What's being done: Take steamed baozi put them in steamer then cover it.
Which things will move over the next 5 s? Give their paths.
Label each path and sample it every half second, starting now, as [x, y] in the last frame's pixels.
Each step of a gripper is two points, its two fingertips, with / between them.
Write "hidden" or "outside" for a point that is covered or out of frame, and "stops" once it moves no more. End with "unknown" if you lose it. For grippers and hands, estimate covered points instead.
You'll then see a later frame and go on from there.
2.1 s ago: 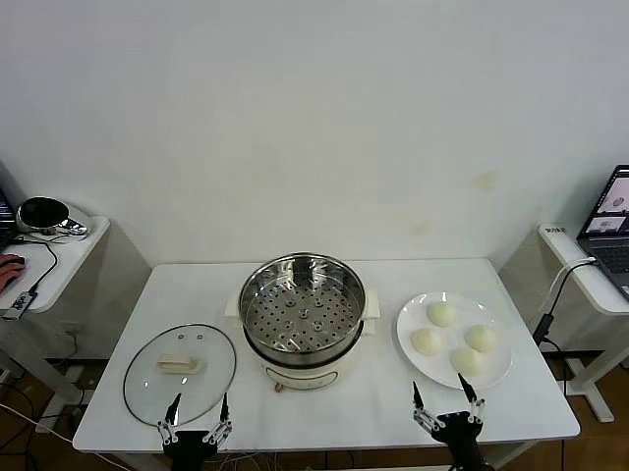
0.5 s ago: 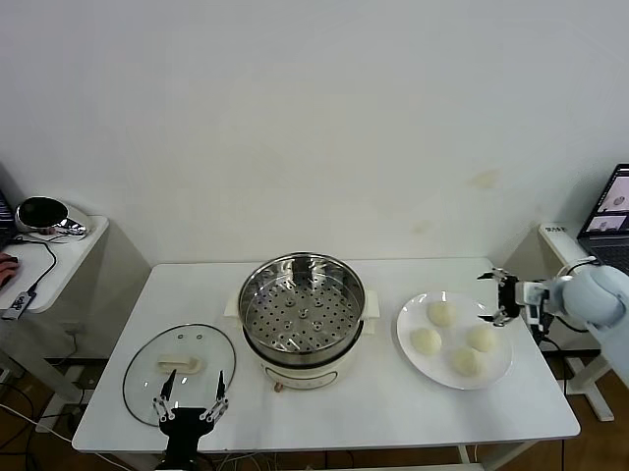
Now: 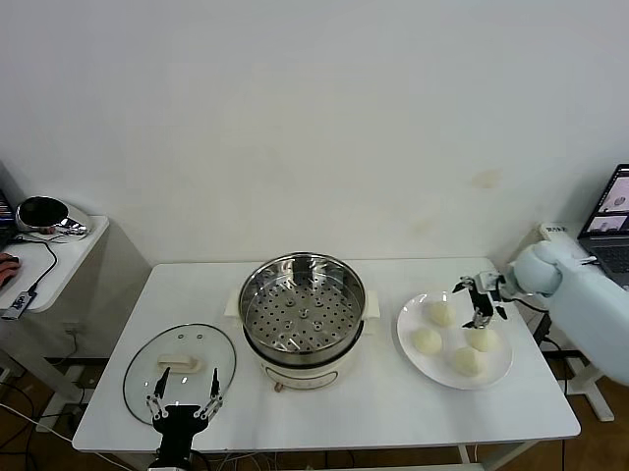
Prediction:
white baozi: [442, 314] [442, 314] [442, 313] [442, 312] [442, 295] [415, 248] [340, 236] [306, 269] [306, 275] [306, 281] [306, 283]
robot's left gripper: [170, 366]/[217, 367] [166, 364]/[213, 365] [165, 363]/[212, 364] [165, 363]/[212, 364] [166, 362]/[213, 363] [161, 364]/[207, 362] [152, 362]/[199, 357] [148, 360]/[195, 355] [146, 358]/[193, 353] [149, 359]/[196, 354] [151, 355]/[198, 351]
robot's right gripper: [453, 295]/[462, 327] [445, 299]/[455, 329] [442, 301]/[450, 328] [444, 304]/[450, 323] [444, 270]/[450, 290] [391, 214]/[400, 237] [314, 241]/[332, 261] [295, 267]/[317, 280] [294, 274]/[318, 282] [287, 266]/[320, 279] [324, 239]/[351, 268]

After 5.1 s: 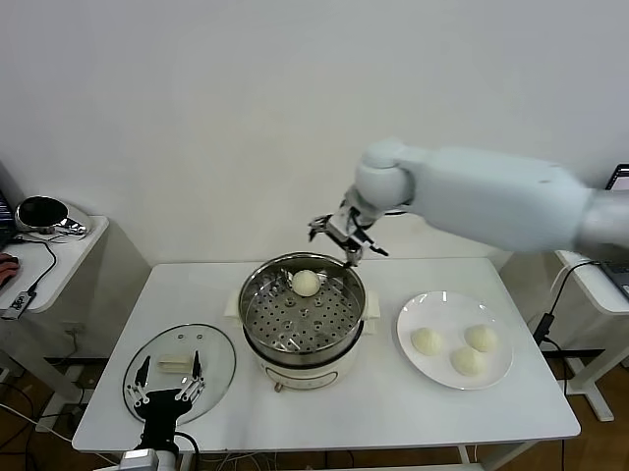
white baozi: [427, 340] [427, 340] [427, 340] [427, 340] [426, 340] [427, 335] [423, 307] [386, 269] [322, 264] [283, 289] [271, 304]
robot's left gripper: [151, 353]/[198, 349] [150, 353]/[198, 349] [145, 356]/[193, 352] [144, 357]/[192, 352] [144, 357]/[192, 352] [145, 357]/[193, 352] [149, 354]/[196, 350] [146, 349]/[193, 345] [140, 347]/[188, 342] stops
robot's right gripper: [342, 239]/[366, 271] [415, 270]/[429, 306] [439, 300]/[449, 335] [435, 321]/[446, 354] [423, 325]/[431, 353] [424, 328]/[431, 349] [423, 286]/[429, 308] [370, 241]/[376, 266] [308, 258]/[312, 283] [275, 282]/[278, 306] [269, 293]/[270, 316]

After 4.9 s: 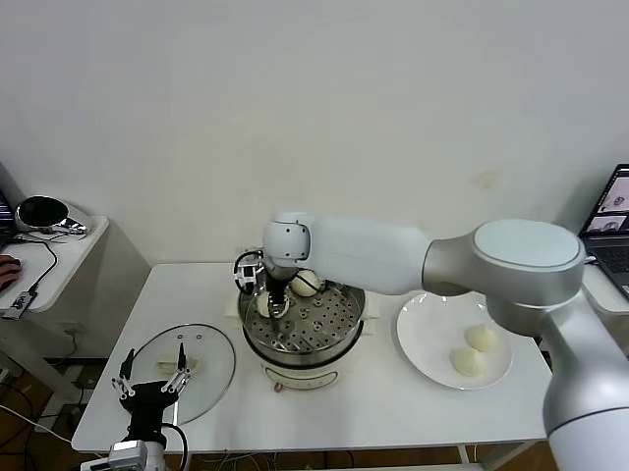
white baozi: [468, 361] [468, 361] [468, 361] [468, 361] [468, 361] [468, 361] [468, 361] [469, 359] [442, 307] [404, 268] [323, 283]
robot's left gripper: [135, 347]/[183, 342] [137, 346]/[186, 341] [143, 343]/[192, 339] [144, 348]/[192, 345] [144, 355]/[193, 352] [145, 358]/[193, 354] [142, 357]/[191, 353] [143, 357]/[191, 353] [143, 354]/[192, 350] [139, 351]/[187, 347] [129, 350]/[179, 344]
robot's right gripper: [270, 293]/[272, 316] [275, 278]/[278, 312] [330, 255]/[336, 292] [410, 280]/[418, 317] [459, 320]/[471, 356] [475, 339]/[490, 374] [467, 344]/[478, 374] [466, 349]/[474, 370] [457, 308]/[463, 326] [380, 247]/[390, 266] [308, 283]/[325, 298]

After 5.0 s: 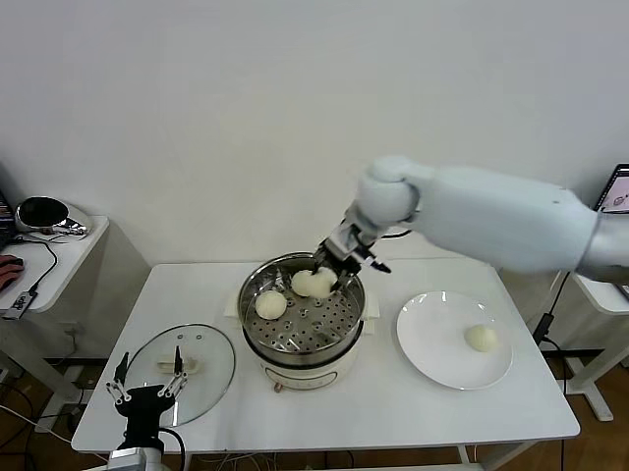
white baozi: [323, 283] [306, 308] [293, 329] stops
white baozi: [482, 338] [482, 338] [482, 338] [482, 338] [482, 338] [482, 338] [482, 338] [482, 338] [481, 333] [481, 323] [460, 295]
robot's left gripper: [129, 350]/[179, 344] [129, 349]/[179, 342] [129, 350]/[178, 344] [130, 347]/[179, 341] [140, 342]/[189, 338] [141, 345]/[190, 342] [138, 350]/[188, 346] [132, 351]/[182, 348] [131, 352]/[181, 348] [131, 352]/[181, 348] [138, 350]/[187, 347]
robot's right gripper: [308, 283]/[325, 298] [289, 315]/[310, 322] [284, 326]/[310, 331] [286, 303]/[324, 312] [360, 267]/[388, 297] [446, 283]/[460, 320] [490, 303]/[500, 338] [494, 314]/[502, 347] [481, 324]/[486, 351] [481, 325]/[484, 343] [462, 280]/[465, 299]

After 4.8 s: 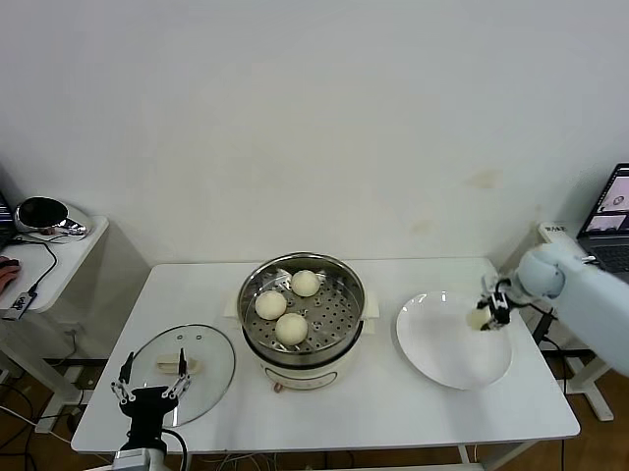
white baozi: [481, 317] [429, 261] [361, 279] [333, 290] [332, 296] [330, 301] stops
robot's left gripper: [135, 350]/[184, 347] [141, 350]/[190, 347] [141, 352]/[189, 349] [137, 352]/[185, 348] [136, 352]/[185, 348] [139, 350]/[187, 346] [137, 356]/[186, 352] [142, 362]/[190, 360] [139, 368]/[181, 383] [164, 368]/[183, 392] [172, 352]/[180, 377]
robot's right gripper: [478, 303]/[481, 322] [419, 250]/[422, 271] [345, 265]/[348, 287] [330, 288]/[333, 309] [332, 289]/[335, 311] [335, 271]/[338, 306] [328, 250]/[319, 287] [355, 225]/[326, 256] [486, 262]/[442, 272] [591, 305]/[538, 300] [626, 328]/[569, 318]

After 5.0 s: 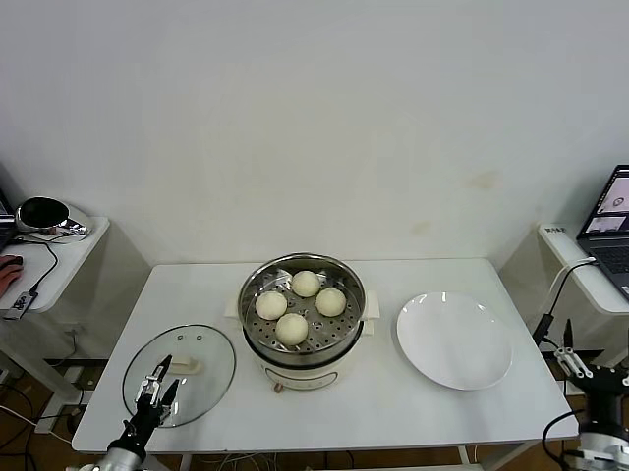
glass lid with cream handle: [180, 375] [180, 375] [180, 375] [176, 376] [173, 377] [158, 352] [142, 322] [201, 297] [254, 289] [291, 294] [302, 298]
robot's left gripper: [172, 352]/[180, 377] [170, 338]/[175, 362] [174, 326]/[177, 350] [180, 330]/[183, 344] [177, 339]/[178, 341] [149, 325]/[150, 328] [134, 281]/[136, 284] [187, 248]/[188, 251] [253, 249]/[254, 252] [289, 252]/[290, 254] [302, 259]/[302, 262]
robot's right gripper: [626, 328]/[569, 318] [625, 340]/[568, 328] [616, 343]/[560, 331] [609, 344]/[554, 332] [605, 342]/[551, 332] [592, 336]/[538, 328] [570, 334]/[518, 327] [553, 335]/[502, 328] [541, 336]/[491, 329] [538, 338]/[488, 332] [535, 339]/[485, 333]

